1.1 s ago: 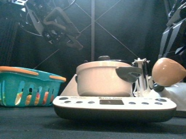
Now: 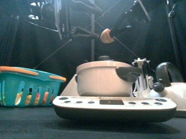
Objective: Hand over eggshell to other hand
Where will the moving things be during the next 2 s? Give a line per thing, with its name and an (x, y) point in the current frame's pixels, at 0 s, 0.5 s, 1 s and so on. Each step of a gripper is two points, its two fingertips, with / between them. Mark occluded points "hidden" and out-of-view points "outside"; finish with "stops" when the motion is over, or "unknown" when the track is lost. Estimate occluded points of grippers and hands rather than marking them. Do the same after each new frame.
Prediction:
brown toy eggshell half: (107, 36) (105, 38) (103, 39) (100, 40) (98, 41)
left gripper: (103, 14)/(99, 36) (104, 21)/(99, 40) (105, 28)/(99, 44) (105, 32)/(98, 46) (103, 34)/(98, 46)
right gripper: (109, 34)/(111, 37) (107, 34)/(109, 37) (104, 35)/(106, 38) (102, 35)/(104, 38) (100, 35)/(102, 38)

